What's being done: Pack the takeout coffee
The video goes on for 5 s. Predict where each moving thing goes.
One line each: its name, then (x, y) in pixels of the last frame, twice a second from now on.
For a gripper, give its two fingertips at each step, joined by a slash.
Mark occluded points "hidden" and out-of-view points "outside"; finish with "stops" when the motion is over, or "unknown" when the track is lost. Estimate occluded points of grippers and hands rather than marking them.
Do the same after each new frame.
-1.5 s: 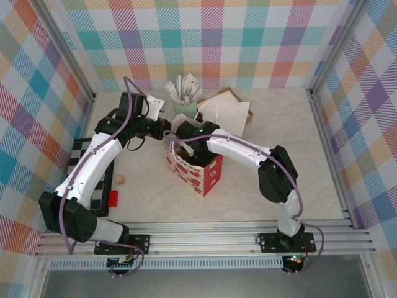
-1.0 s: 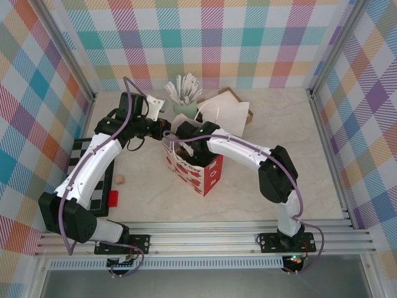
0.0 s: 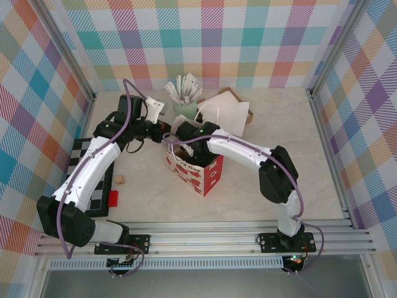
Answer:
robot's right gripper: (192, 174)/(206, 164) (192, 175)/(206, 164) (192, 174)/(206, 164) (192, 173)/(207, 163) (192, 172)/(207, 163) (191, 172)/(208, 162) (189, 171)/(208, 160) (189, 171)/(208, 160) (189, 170)/(209, 159) (189, 169)/(209, 158) (188, 167)/(208, 156)

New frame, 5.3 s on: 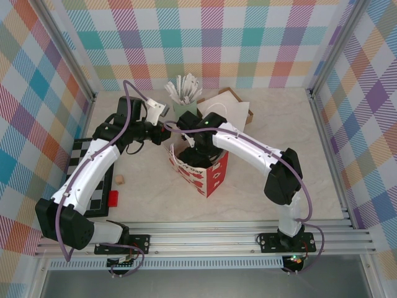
paper bag with red print: (197, 157) (197, 157) (197, 157) (198, 157) (198, 157) (191, 156) (184, 155) (180, 154) stops
robot's left gripper: (173, 130)/(173, 130) (173, 131)/(173, 131) (173, 131)/(173, 131) (173, 131)/(173, 131) (173, 131)/(173, 131) (170, 130)/(170, 130) (153, 138)/(153, 138) (144, 144)/(148, 142) (123, 141)/(146, 135) (123, 139)/(146, 130) (130, 138)/(151, 129)
robot's right gripper: (188, 167)/(208, 156) (188, 167)/(208, 156) (186, 162)/(206, 151) (185, 157)/(206, 146) (182, 149)/(204, 138) (182, 131)/(204, 118) (217, 94)/(240, 93) (202, 95)/(213, 97) (189, 91)/(198, 90) (184, 99)/(191, 96) (184, 98)/(189, 95)

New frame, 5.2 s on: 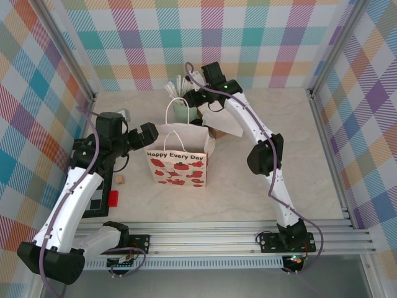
paper-wrapped straw: hidden hidden hidden hidden hidden (191, 98) (193, 98) (197, 94) (203, 95) (208, 97) (220, 99)
robot's left gripper: (132, 139)/(153, 130) (138, 139)/(158, 131) (141, 138)/(161, 131) (146, 138)/(165, 132) (148, 138)/(167, 133) (148, 139)/(167, 133) (148, 140)/(167, 135) (148, 141)/(167, 136) (148, 140)/(167, 136) (151, 141)/(169, 136) (155, 140)/(173, 135)
robot's right gripper: (183, 101)/(189, 98) (185, 96)/(186, 96) (184, 91)/(185, 91) (186, 79)/(187, 79) (188, 77)/(189, 77) (184, 86)/(191, 84) (185, 86)/(195, 83) (199, 76)/(215, 77) (215, 91)/(226, 96) (207, 97)/(211, 99) (223, 90)/(223, 90)

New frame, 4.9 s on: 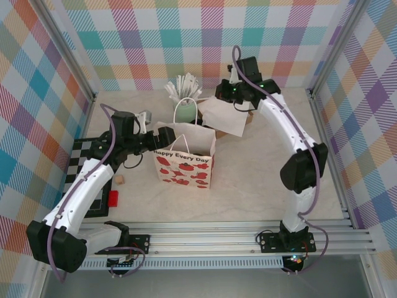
paper bag with red print: (185, 155) (184, 155) (184, 155) (184, 155) (185, 155) (193, 157) stops
coffee cup with black lid: (197, 164) hidden hidden hidden hidden hidden hidden hidden hidden (205, 166) hidden
paper-wrapped straw: (212, 98) (252, 104) (211, 137) (178, 137) hidden hidden hidden hidden hidden hidden hidden
white paper napkin: (225, 117) (225, 117) (225, 117) (225, 117) (225, 117) (225, 117) (229, 114) (253, 103) (246, 102) (224, 115) (210, 121)
robot's left gripper: (157, 140)/(175, 135) (149, 135)/(168, 131) (149, 131)/(168, 125) (151, 135)/(169, 127) (156, 141)/(173, 133) (164, 147)/(181, 138) (149, 149)/(169, 142) (153, 134)/(171, 144) (180, 126)/(190, 145) (194, 140)/(195, 147) (190, 147)/(191, 154)
robot's right gripper: (216, 94)/(217, 94) (256, 100)/(256, 100) (227, 129)/(227, 129) (179, 128)/(184, 126) (228, 114)/(247, 114) (238, 125)/(251, 140) (233, 122)/(236, 126) (254, 100)/(254, 100) (263, 82)/(263, 82) (235, 95)/(235, 95) (206, 97)/(207, 98)

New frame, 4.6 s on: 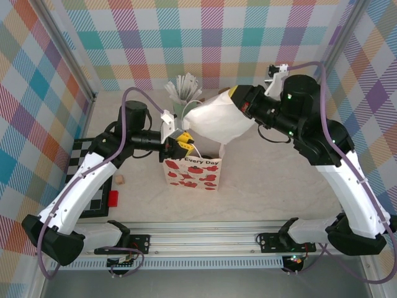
white paper napkin: (220, 118) (207, 122) (195, 126) (191, 131) (193, 136) (191, 135) (190, 135) (189, 134) (190, 133) (193, 135) (198, 141)
robot's left gripper: (194, 142)/(194, 148) (189, 145)/(190, 154) (161, 126)/(173, 153) (179, 113)/(183, 124) (184, 121)/(184, 121) (181, 127)/(181, 127) (181, 129)/(181, 129) (178, 122)/(178, 122) (163, 112)/(174, 138) (168, 126)/(179, 147) (187, 134)/(191, 145)
robot's right gripper: (230, 91)/(231, 92) (199, 99)/(199, 100) (195, 104)/(195, 105) (196, 110)/(196, 110) (197, 135)/(219, 123) (215, 138)/(233, 117) (205, 129)/(210, 117) (202, 131)/(202, 131) (204, 131)/(204, 131) (202, 136)/(202, 135) (194, 139)/(195, 139)

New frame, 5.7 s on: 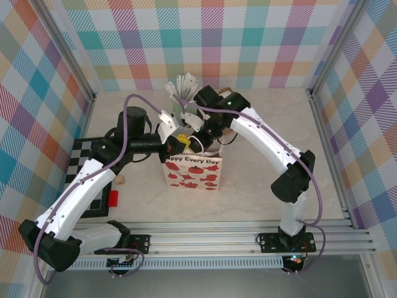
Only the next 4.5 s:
white paper napkin: (202, 149) (203, 150) (203, 152) (202, 153) (201, 154) (200, 155) stops
robot's left gripper: (190, 143)/(190, 143) (190, 144)/(190, 144) (189, 145)/(189, 145) (189, 145)/(189, 145) (192, 142)/(192, 142) (202, 145)/(202, 145) (170, 135)/(186, 157) (93, 148)/(120, 140) (102, 173)/(122, 164) (124, 149)/(144, 146)
robot's right gripper: (192, 150)/(192, 149) (189, 149)/(193, 144) (184, 153)/(186, 151) (196, 133)/(208, 123) (205, 114)/(224, 105) (231, 118)/(253, 114) (244, 128)/(267, 128) (279, 141)/(303, 149) (268, 147)/(288, 151) (260, 148)/(280, 148)

